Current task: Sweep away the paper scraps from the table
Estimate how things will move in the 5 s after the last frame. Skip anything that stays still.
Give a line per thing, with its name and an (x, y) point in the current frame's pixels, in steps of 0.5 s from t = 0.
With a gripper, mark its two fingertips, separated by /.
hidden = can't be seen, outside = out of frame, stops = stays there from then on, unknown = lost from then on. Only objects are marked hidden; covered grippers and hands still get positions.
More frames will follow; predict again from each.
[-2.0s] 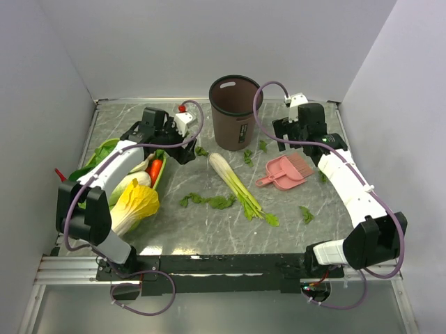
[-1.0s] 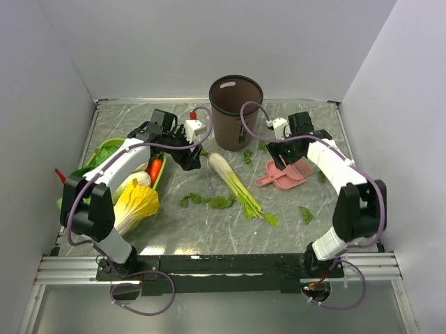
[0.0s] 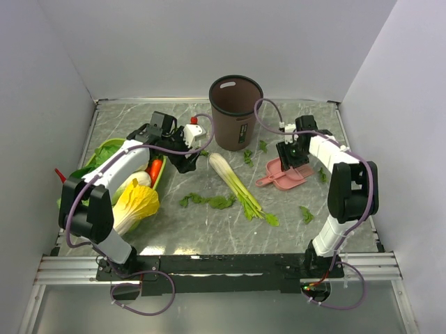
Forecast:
robot's left gripper: (187, 154)/(195, 169) (187, 153)/(196, 168) (186, 152)/(195, 167) (185, 153)/(194, 168) (185, 152)/(195, 167) (187, 152)/(196, 167) (187, 155)/(196, 169) (186, 155)/(196, 169) (185, 155)/(195, 169) (185, 155)/(195, 169) (187, 147)/(198, 160)
robot's right gripper: (282, 170)/(292, 167) (282, 160)/(290, 158) (278, 164)/(283, 163) (279, 165)/(281, 165) (283, 166)/(283, 166) (284, 172)/(284, 172) (283, 176)/(296, 165) (290, 178)/(298, 163) (290, 181)/(296, 166) (292, 182)/(297, 169) (301, 160)/(301, 160)

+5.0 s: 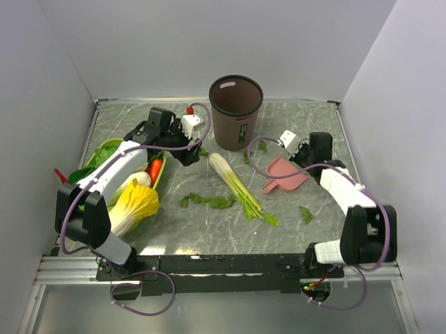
pink hand brush: hidden (291, 110) (270, 89) (248, 85) (237, 87) (229, 93) (221, 95) (218, 122) (217, 134) (215, 136) (231, 120)
robot's left gripper: (187, 146)/(199, 159) (195, 111)/(209, 126) (208, 89)/(221, 99) (211, 91)/(218, 96) (216, 90)/(218, 95) (218, 94)/(218, 94) (212, 90)/(212, 90) (206, 124)/(206, 124) (205, 134)/(205, 134) (205, 133)/(205, 133) (185, 99)/(191, 108)
robot's right gripper: (303, 157)/(303, 157) (299, 114)/(299, 114) (259, 118)/(259, 118) (250, 94)/(250, 94) (242, 99)/(242, 99) (237, 104)/(237, 104) (255, 132)/(258, 107) (246, 118)/(253, 92) (226, 151)/(226, 130) (221, 133)/(221, 133) (242, 113)/(242, 113)

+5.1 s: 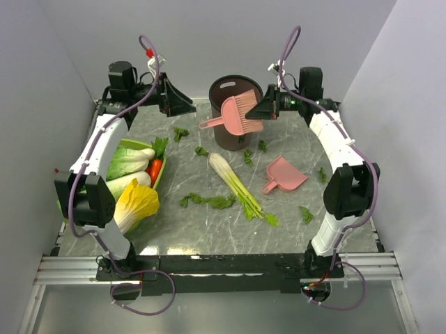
pink hand brush: (236, 115) (231, 105) (230, 106) (226, 128) (223, 140) (224, 133) (227, 130) (226, 130) (222, 134) (214, 144) (208, 149)
robot's left gripper: (192, 102)/(195, 109) (202, 108)/(203, 112) (204, 114)/(204, 114) (198, 127)/(198, 127) (201, 136)/(201, 136) (199, 125)/(200, 131) (199, 113)/(201, 122) (206, 120)/(206, 122) (204, 124)/(204, 124) (195, 136)/(195, 137) (193, 141)/(193, 141)
robot's right gripper: (244, 116)/(244, 116) (240, 105)/(240, 105) (238, 105)/(239, 104) (241, 122)/(247, 101) (229, 140)/(229, 121) (226, 132)/(226, 132) (230, 131)/(230, 130) (229, 130)/(229, 129) (239, 142)/(245, 132) (262, 171)/(273, 159) (264, 177)/(274, 171)

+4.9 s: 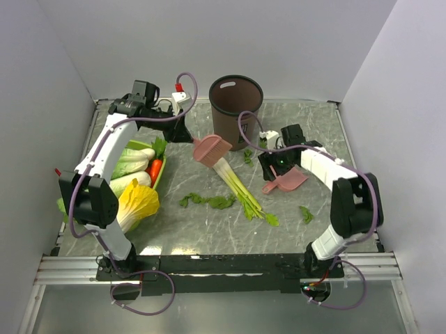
pink hand brush: (208, 149) (206, 153) (204, 155) (205, 157) (205, 157) (206, 157) (206, 157) (205, 157) (211, 161) (239, 164) (287, 167)
pink dustpan: (285, 175) (285, 175) (285, 176) (286, 175) (283, 175) (282, 174) (282, 174) (281, 174) (292, 166) (319, 141) (343, 110)
robot's left gripper: (193, 140)/(193, 141) (191, 143)/(191, 143) (190, 146)/(190, 146) (191, 146)/(191, 147) (191, 146)/(191, 147) (191, 146)/(191, 147) (192, 147)/(192, 147) (191, 147)/(191, 147) (191, 147)/(191, 148) (215, 156)/(215, 157) (278, 151)/(278, 152)
robot's right gripper: (264, 178)/(276, 171) (265, 176)/(269, 174) (269, 180)/(269, 180) (276, 184)/(276, 183) (274, 177)/(283, 165) (279, 193)/(295, 186) (282, 193)/(295, 188) (283, 193)/(293, 190) (292, 186)/(297, 184) (326, 165)/(332, 164) (339, 134)/(347, 134)

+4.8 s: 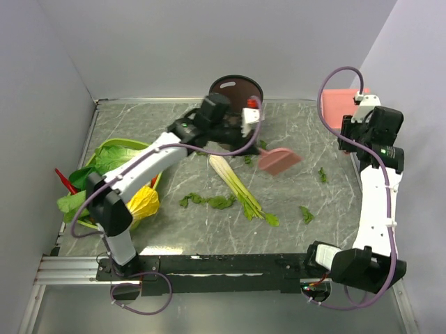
pink hand brush: (276, 159) (312, 185) (279, 203) (284, 174) (320, 143) (322, 170) (280, 198) (278, 207) (285, 214) (284, 204) (272, 171)
pink dustpan: (341, 113) (348, 104) (345, 112) (346, 111) (350, 107) (345, 113) (341, 119) (340, 119) (341, 117) (338, 121) (332, 131)
green paper scrap: (306, 214) (306, 214) (290, 229) (286, 232) (286, 232) (286, 232) (286, 232) (286, 232) (286, 232) (286, 232) hidden
green paper scrap: (323, 175) (323, 175) (323, 175) (323, 175) (323, 175) hidden hidden (285, 205) (285, 205) (285, 205) hidden
robot's left gripper: (259, 151)/(259, 152) (298, 175)/(298, 176) (269, 195)/(269, 195) (272, 162)/(272, 163) (311, 145)/(312, 145) (310, 171)/(310, 172) (262, 193)/(262, 194) (261, 198)/(261, 199) (274, 201)/(273, 202) (274, 208)/(273, 209) (262, 164)/(262, 165)
robot's right gripper: (339, 138)/(347, 138) (340, 131)/(347, 132) (335, 139)/(342, 140) (336, 136)/(343, 137) (339, 133)/(346, 134) (333, 139)/(340, 140) (330, 145)/(337, 146) (329, 145)/(335, 146) (330, 143)/(337, 143) (330, 144)/(337, 145) (332, 157)/(339, 156)

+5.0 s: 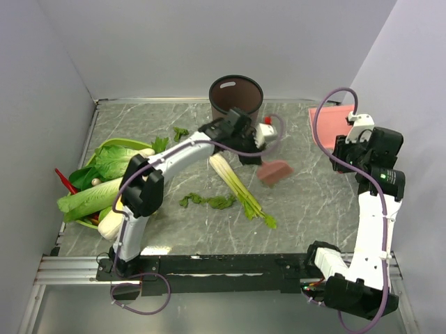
pink hand brush: (272, 170) (268, 138) (253, 113) (278, 121) (268, 140) (254, 155) (235, 145) (233, 143) (235, 143) (238, 140) (242, 134)
pink dustpan: (332, 131) (332, 140) (329, 147) (322, 148) (305, 175) (290, 190) (287, 197) (284, 195) (282, 195) (283, 196) (285, 198)
brown waste bin: (236, 112) (236, 112) (229, 102) stops
green paper scrap: hidden hidden (263, 146) (263, 146) hidden (255, 168) stops
green paper scrap: hidden (248, 157) (248, 157) (248, 157) (248, 157) (245, 163) (240, 162) stops
robot's left gripper: (262, 164)/(262, 165) (255, 135)/(255, 135) (241, 114)/(241, 115) (263, 125)/(263, 126) (257, 139)/(257, 140) (247, 154)/(247, 155) (230, 145)/(230, 146) (222, 140)/(222, 141) (225, 141)/(225, 142) (227, 141)/(227, 142) (232, 133)/(233, 133)
robot's right gripper: (332, 157)/(339, 156) (334, 167)/(342, 165) (336, 171)/(343, 170) (329, 170)/(335, 169) (319, 194)/(324, 192) (308, 207)/(312, 203) (305, 211)/(309, 207) (298, 211)/(308, 201) (298, 220)/(309, 210) (300, 214)/(304, 210) (305, 216)/(309, 213)

